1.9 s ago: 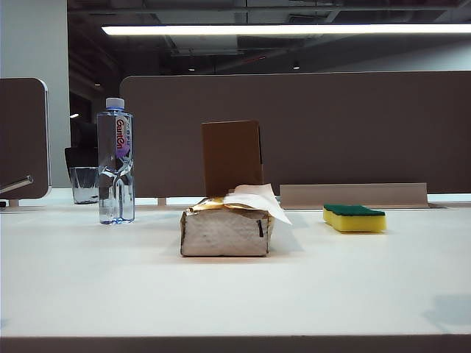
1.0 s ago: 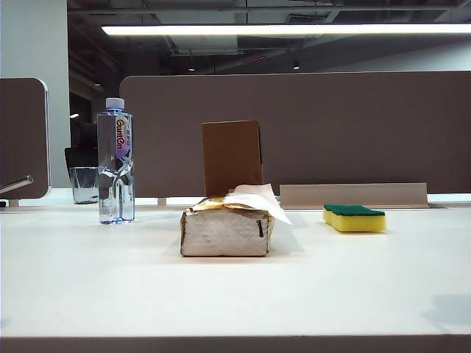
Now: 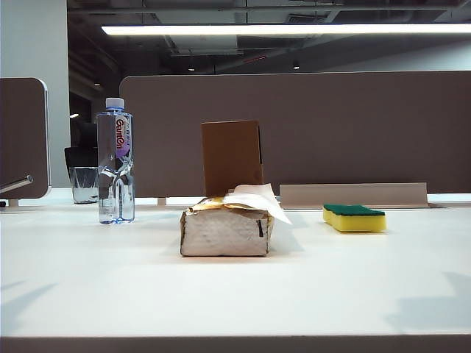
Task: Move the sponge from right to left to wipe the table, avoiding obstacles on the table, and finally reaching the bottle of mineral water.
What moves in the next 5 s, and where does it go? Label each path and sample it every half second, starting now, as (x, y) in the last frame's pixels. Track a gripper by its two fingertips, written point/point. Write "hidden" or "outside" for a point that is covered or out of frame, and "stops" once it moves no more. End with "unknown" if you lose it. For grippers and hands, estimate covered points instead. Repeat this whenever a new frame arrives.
robot's right gripper: outside outside outside (426, 29)/(468, 54) (384, 92)/(428, 118) (361, 140)/(398, 164) (351, 172)/(387, 194) (346, 194)/(381, 215) (342, 211)/(366, 225) (358, 221)/(359, 222) (363, 225)/(364, 225)

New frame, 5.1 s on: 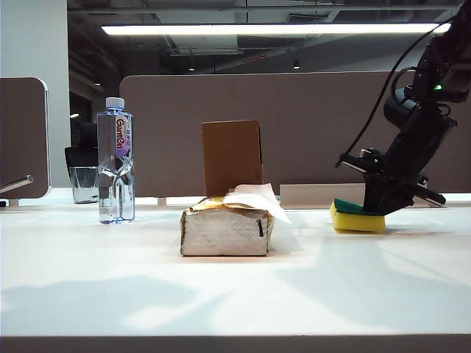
yellow and green sponge: (358, 217) (363, 219) (384, 226) (415, 237) (451, 251) (470, 266) (470, 271) (451, 268) (372, 268) (286, 268) (208, 268)
robot's right gripper: (363, 225)/(364, 226) (366, 228)/(368, 229) (386, 236)/(388, 237) (418, 248)/(419, 249) (459, 265)/(461, 266) outside outside (454, 284)/(456, 285) (381, 284)/(383, 285) (290, 283)/(292, 283) (219, 282)/(221, 283)

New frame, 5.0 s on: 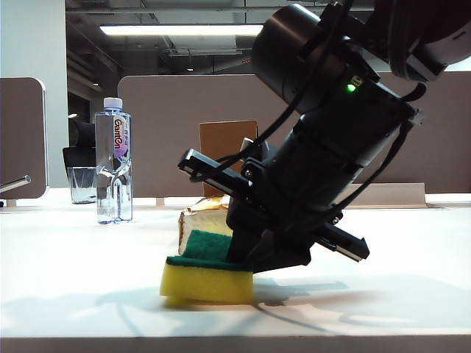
robot's right gripper: (219, 282)/(221, 283) (209, 276)/(222, 283) (210, 267)/(240, 281) (207, 255)/(254, 279) (211, 227)/(257, 252) (262, 173)/(303, 196) (369, 124)/(408, 140) (457, 78)/outside outside outside outside

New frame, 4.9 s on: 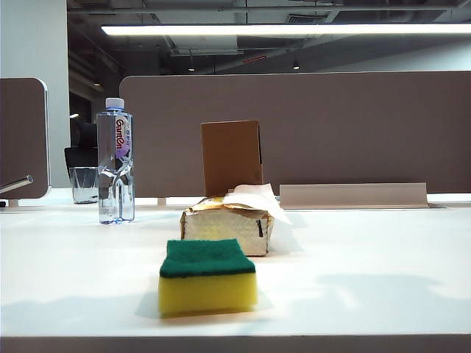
yellow and green sponge: (208, 277) (208, 277) (208, 277) (208, 277) (208, 277) (208, 277) (208, 277) (209, 278) (223, 280) (223, 281) (219, 280)
robot's left gripper: outside outside outside (35, 111)/(74, 29) (93, 185)/(139, 122) (154, 242)/(206, 183) (166, 261)/(218, 208) (173, 282)/(228, 229) (195, 288)/(253, 237) (200, 290)/(239, 259) (205, 294)/(217, 285)

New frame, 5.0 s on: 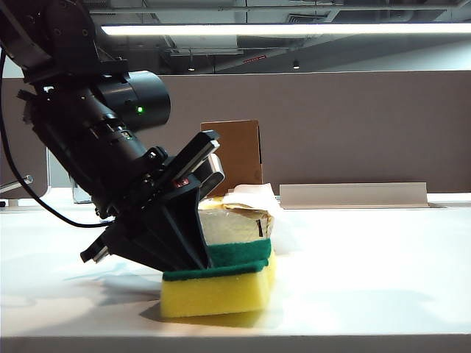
yellow and green sponge: (219, 279) (215, 278) (191, 276) (154, 273) (102, 272) (30, 273) (6, 272) (0, 268) (7, 256) (44, 242) (70, 232)
robot's left gripper: (206, 293)/(215, 287) (201, 292)/(206, 289) (174, 292)/(178, 291) (146, 290)/(150, 288) (97, 290)/(101, 289) (1, 293)/(5, 292) outside outside outside/(2, 270) (40, 254)/(44, 253) (68, 242)/(71, 241)

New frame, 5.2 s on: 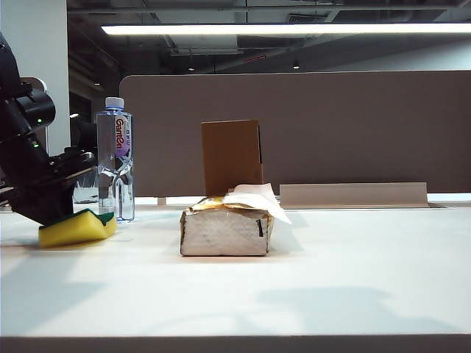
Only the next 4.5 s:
yellow and green sponge: (77, 229) (83, 225) (86, 225) (92, 221) (94, 215) (89, 215) (81, 224) stops
robot's left gripper: (72, 239)/(75, 238) (79, 233)/(82, 232) (70, 233)/(85, 229) (69, 219)/(89, 214) (66, 206)/(95, 198) (61, 203)/(99, 192) (79, 180)/(83, 179) (60, 155)/(92, 148) (47, 50)/(78, 42) outside

